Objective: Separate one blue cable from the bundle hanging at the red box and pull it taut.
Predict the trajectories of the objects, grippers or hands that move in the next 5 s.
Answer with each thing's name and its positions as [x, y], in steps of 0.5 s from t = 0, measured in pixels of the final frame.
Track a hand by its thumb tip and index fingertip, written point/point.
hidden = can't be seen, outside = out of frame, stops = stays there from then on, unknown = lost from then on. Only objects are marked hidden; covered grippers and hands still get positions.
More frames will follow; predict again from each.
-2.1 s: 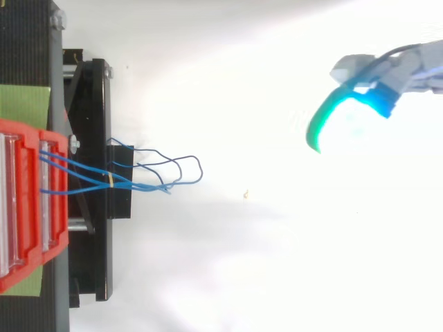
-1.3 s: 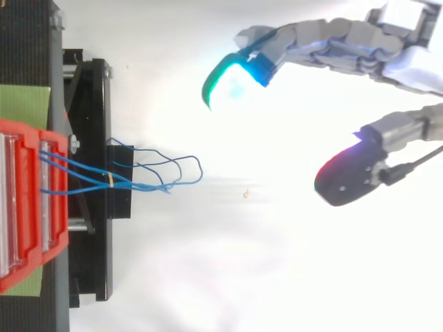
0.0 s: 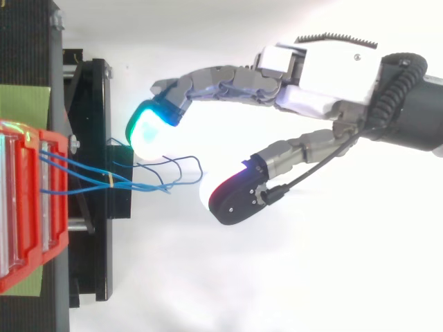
blue cable: [132, 178] [132, 178] [130, 182] [129, 185] [131, 186] [135, 180] [139, 167] [143, 149] [147, 132] [149, 124] [150, 124]
blue cable: [138, 184] [138, 184] [138, 189] [137, 193] [138, 194] [142, 189] [145, 176] [147, 158] [149, 141] [150, 134] [151, 135]
blue cable: [120, 185] [120, 185] [121, 187] [121, 188] [122, 189] [123, 185] [126, 174] [128, 159] [129, 144] [131, 138] [131, 137]
small yellow tie: [111, 180] [111, 180] [111, 183] [111, 185] [113, 186] [115, 182] [117, 171] [120, 156] [122, 141] [125, 134] [128, 133]
robot hand with glowing fingertips: [206, 202]/[143, 155] [186, 208]/[129, 172] [179, 225]/[122, 190] [171, 242]/[114, 209] [166, 227]/[119, 215] [169, 221]/[133, 212] [171, 211]/[140, 200] [166, 187]/[143, 182] [162, 163]/[146, 165] [158, 150]/[150, 157] [154, 145]/[154, 157]

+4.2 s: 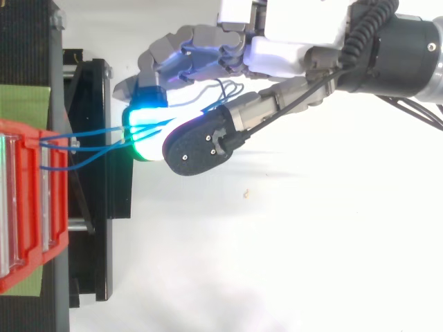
blue cable: [148, 124] [150, 124] [151, 124] [152, 123] [153, 123] [153, 122] [152, 122] [152, 119] [153, 117] [154, 118] [154, 120]
small yellow tie: [123, 135] [126, 134] [130, 133] [133, 131] [138, 134] [139, 132] [138, 131] [139, 129] [139, 125] [140, 124] [141, 128]
robot hand with glowing fingertips: [161, 154]/[147, 158] [157, 148]/[152, 157] [153, 142]/[156, 156] [149, 137]/[161, 156] [162, 160]/[162, 156] [160, 156]/[159, 155] [156, 148]/[157, 154] [160, 157]/[157, 152] [158, 149]/[158, 152] [151, 135]/[160, 152] [149, 139]/[160, 154]

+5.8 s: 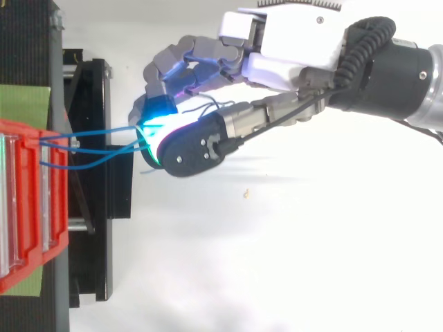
blue cable: [153, 126] [155, 131] [155, 131] [148, 105] [147, 103] [150, 115] [154, 128] [157, 155] [152, 170] stops
blue cable: [154, 144] [155, 149] [154, 154] [148, 131] [147, 124] [149, 133] [151, 150] [152, 176] [140, 180] stops
blue cable: [134, 144] [135, 146] [136, 151] [131, 129] [129, 126] [132, 141] [135, 157] [137, 186] [125, 196] stops
small yellow tie: [141, 133] [142, 137] [142, 138] [139, 115] [138, 111] [138, 121] [128, 136] [122, 157] [117, 166] [115, 166] [113, 165]
robot hand with glowing fingertips: [155, 158]/[163, 165] [152, 142]/[166, 170] [150, 163]/[162, 169] [147, 139]/[158, 130] [146, 128]/[157, 123] [143, 136]/[159, 129] [141, 161]/[156, 144] [147, 206]/[155, 173] [151, 232]/[153, 192] [147, 223]/[152, 194] [140, 206]/[151, 193]

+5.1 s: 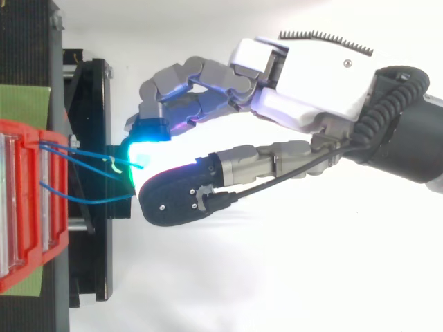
blue cable: [154, 169] [156, 164] [159, 159] [163, 155] [162, 164] [164, 153] [169, 149] [174, 147] [172, 147] stops
small yellow tie: [113, 165] [119, 162] [125, 158] [140, 155] [145, 164] [148, 153] [147, 141] [145, 141] [145, 143] stops
robot hand with glowing fingertips: [138, 203]/[151, 192] [145, 197]/[158, 187] [151, 191]/[165, 181] [163, 178]/[177, 175] [162, 186]/[174, 184] [158, 175]/[175, 174] [153, 163]/[176, 166] stops

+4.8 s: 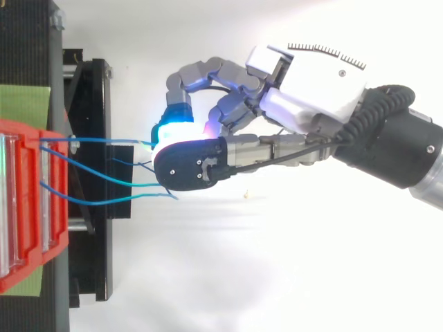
blue cable: [170, 145] [172, 144] [174, 141] [184, 126] [194, 110] [189, 127] [184, 144] stops
small yellow tie: [145, 145] [145, 145] [148, 141] [170, 127] [192, 113] [186, 131] [181, 148] stops
robot hand with glowing fingertips: [152, 163]/[176, 166] [153, 160]/[176, 164] [156, 156]/[179, 160] [181, 138]/[202, 143] [206, 120]/[226, 126] [201, 143]/[220, 143] [197, 166]/[215, 160] stops

